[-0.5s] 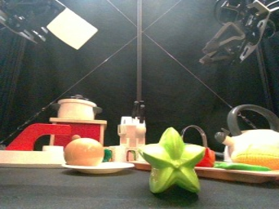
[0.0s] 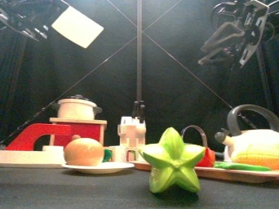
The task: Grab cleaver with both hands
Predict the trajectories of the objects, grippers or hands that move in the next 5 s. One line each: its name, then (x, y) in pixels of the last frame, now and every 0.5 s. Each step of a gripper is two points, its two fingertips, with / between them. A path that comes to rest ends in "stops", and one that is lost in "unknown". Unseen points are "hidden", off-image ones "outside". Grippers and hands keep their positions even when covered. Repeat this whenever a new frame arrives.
white toy cleaver with black handle: (74, 24) (90, 28) (106, 33) (111, 30) (114, 29) (114, 29) (123, 33) (138, 42) (148, 49) (156, 56) (161, 61)
left gripper: (60, 2)/(61, 7) (73, 6)/(74, 11) (85, 10)/(86, 15) (91, 9)/(91, 13) (93, 8)/(93, 13) (93, 8)/(93, 13) (96, 21)/(96, 26) (102, 43)/(100, 49) (103, 40)/(98, 51) (103, 31)/(93, 49) (106, 32)/(95, 51)
right gripper: (202, 49)/(199, 63) (186, 38)/(184, 54) (170, 27)/(168, 45) (143, 28)/(147, 46) (128, 30)/(138, 44) (126, 36)/(135, 42) (139, 44)/(144, 43) (159, 50)/(163, 48) (171, 56)/(174, 53) (181, 62)/(183, 58) (188, 68)/(189, 62)

